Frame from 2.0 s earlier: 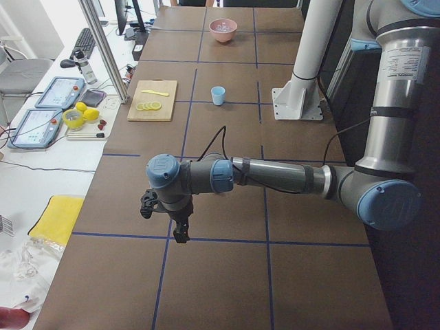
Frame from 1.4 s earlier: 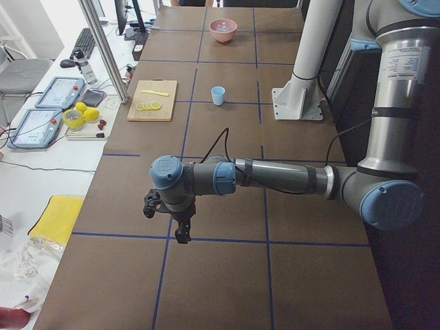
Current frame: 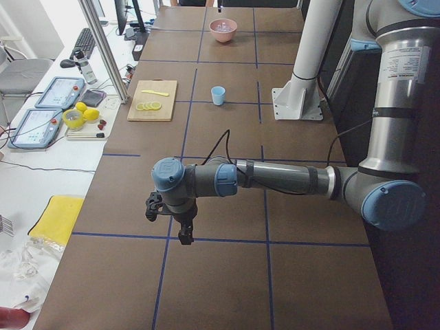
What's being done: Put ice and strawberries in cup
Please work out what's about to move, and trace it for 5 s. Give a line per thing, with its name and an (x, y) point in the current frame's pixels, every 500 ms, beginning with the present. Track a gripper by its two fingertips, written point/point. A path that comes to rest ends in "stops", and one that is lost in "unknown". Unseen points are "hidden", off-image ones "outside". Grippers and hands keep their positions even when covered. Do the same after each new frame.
robot's right gripper: (218, 13)/(219, 7) (218, 22)/(221, 16) (220, 28)/(225, 23) (221, 30)/(227, 25) (222, 30)/(228, 26) (222, 31)/(227, 26) (222, 32)/(227, 27) stops

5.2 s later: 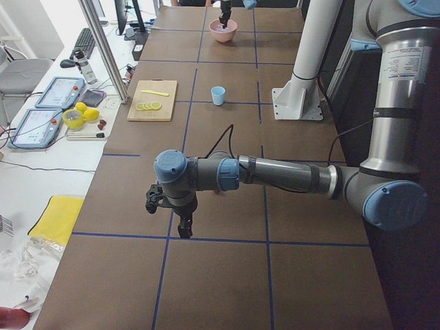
robot's left gripper: (190, 235)/(194, 211) (190, 235)/(194, 211) (191, 236)/(195, 211) (192, 237)/(196, 212) (193, 236)/(196, 212) (193, 235)/(196, 210) (196, 234)/(199, 210) (197, 233)/(200, 209) (196, 229)/(200, 205) (195, 225)/(199, 201) (194, 223)/(198, 199)
robot's right gripper: (222, 29)/(224, 28) (220, 25)/(221, 24) (215, 33)/(217, 33) (217, 64)/(219, 63) (220, 83)/(222, 81) (219, 89)/(221, 87) (218, 90)/(220, 89) (217, 90)/(221, 87) (214, 72)/(220, 68) (216, 42)/(221, 37) (218, 22)/(219, 16)

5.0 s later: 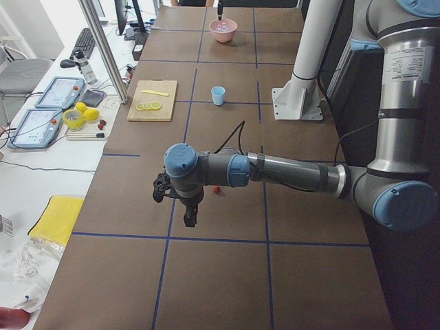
robot's right gripper: (218, 21)/(219, 15) (222, 18)/(221, 12) (224, 21)/(223, 15) (225, 25)/(223, 19) (225, 27)/(224, 22) (225, 28)/(224, 23) (224, 28)/(223, 24) (224, 28)/(223, 24) (224, 27)/(223, 25) (222, 22)/(222, 20) (218, 26)/(218, 24)

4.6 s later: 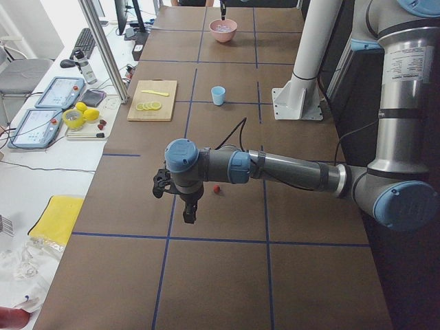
robot's right gripper: (221, 21)/(221, 19) (217, 31)/(218, 30) (216, 66)/(217, 65) (219, 86)/(221, 84) (220, 88)/(222, 86) (216, 87)/(221, 82) (213, 67)/(218, 61) (214, 39)/(215, 32) (218, 24)/(218, 18) (217, 25)/(216, 19) (217, 28)/(216, 23)

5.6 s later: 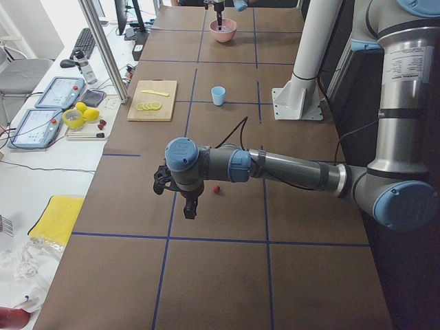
robot's left gripper: (194, 214)/(198, 191) (193, 213)/(198, 189) (193, 213)/(198, 189) (193, 213)/(198, 189) (193, 213)/(198, 189) (194, 213)/(198, 189) (194, 213)/(198, 189) (194, 213)/(198, 189) (195, 213)/(200, 189) (200, 203)/(203, 181) (207, 194)/(210, 175)
robot's right gripper: (218, 31)/(218, 25) (219, 31)/(219, 27) (219, 29)/(218, 28) (213, 23)/(213, 22) (212, 44)/(213, 43) (217, 74)/(218, 73) (216, 86)/(217, 84) (216, 89)/(218, 86) (214, 85)/(218, 80) (211, 54)/(216, 49) (213, 33)/(216, 28)

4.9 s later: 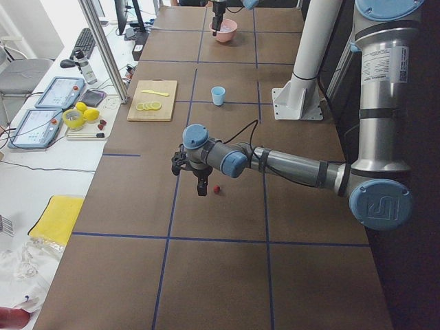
robot's left gripper: (205, 194)/(207, 175) (217, 194)/(219, 177) (220, 196)/(222, 179) (220, 197)/(222, 181) (219, 196)/(221, 180) (216, 197)/(218, 182) (215, 195)/(217, 185) (215, 190)/(216, 184) (213, 153)/(213, 147) (216, 102)/(215, 97) (215, 88)/(215, 84)
robot's right gripper: (213, 37)/(217, 32) (214, 20)/(216, 15) (214, 17)/(215, 12) stops

